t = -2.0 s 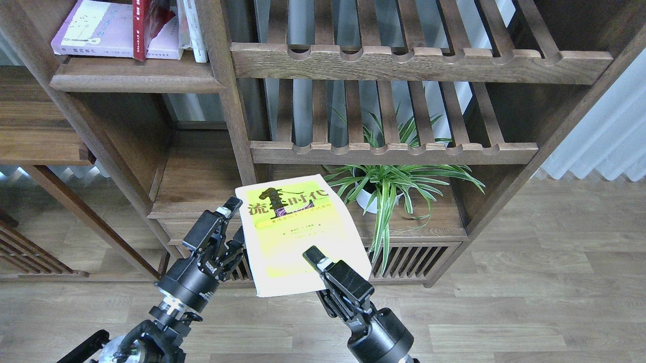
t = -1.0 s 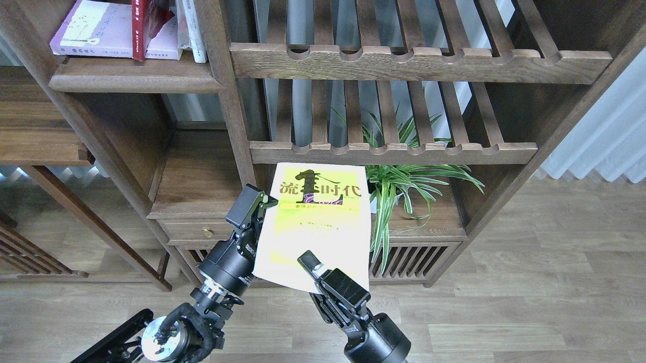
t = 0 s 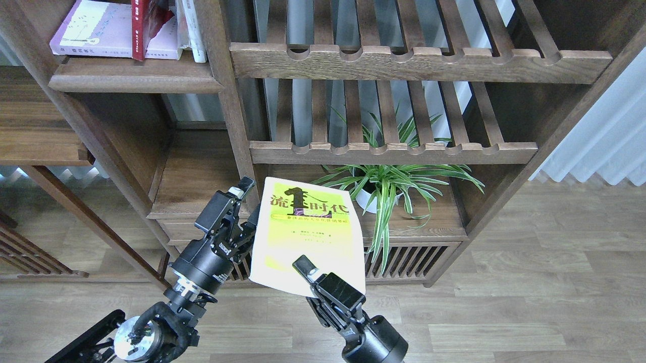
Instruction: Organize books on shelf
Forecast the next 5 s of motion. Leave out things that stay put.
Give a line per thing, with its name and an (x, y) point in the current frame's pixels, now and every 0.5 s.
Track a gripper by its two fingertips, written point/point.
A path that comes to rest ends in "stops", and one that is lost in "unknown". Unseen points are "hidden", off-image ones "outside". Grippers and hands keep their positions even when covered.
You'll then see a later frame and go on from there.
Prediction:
yellow-green paperback book: (309, 238) (340, 230) (327, 253) (313, 277) (306, 289) (305, 289) (304, 290) (278, 288) (209, 266) (145, 239) (103, 206)
robot's left gripper: (246, 183)/(287, 206) (245, 205)/(282, 231) (253, 235)/(287, 264) (266, 259)/(298, 289) (270, 255)/(300, 282) (287, 267)/(305, 284) (299, 275)/(301, 277) (271, 273)/(272, 273) (194, 248)/(195, 248) (127, 223)/(128, 224) (91, 190)/(91, 192)
robot's right gripper: (300, 251)/(297, 253) (333, 250)/(330, 253) (316, 282)/(314, 285) (304, 295)/(302, 299) (294, 315)/(293, 319) (286, 316)/(285, 319) (285, 315)/(282, 320) (327, 290)/(301, 335) (369, 267)/(344, 302) (362, 261)/(337, 296) (361, 261)/(337, 296)

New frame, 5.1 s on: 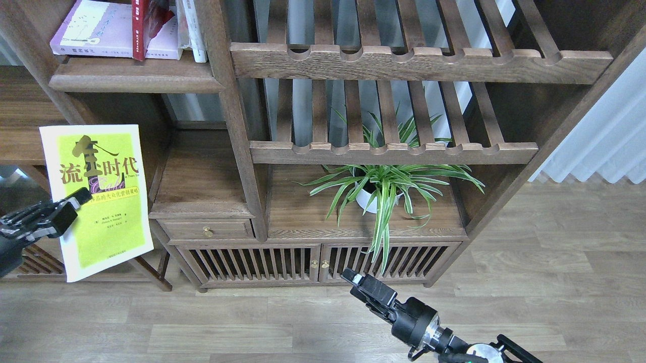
yellow-green paperback book: (97, 201) (52, 142) (38, 77) (35, 18) (40, 4) (93, 2) hidden hidden (113, 9) (104, 18) (99, 22)
robot's left gripper: (85, 185)/(86, 186) (33, 141)/(34, 142) outside outside outside outside outside outside outside outside outside
robot's right gripper: (362, 261)/(337, 295) (355, 253)/(330, 287) (355, 251)/(329, 286) (353, 252)/(327, 287) (352, 252)/(327, 287) (351, 252)/(325, 286) (348, 252)/(322, 286) (344, 252)/(317, 286) stops

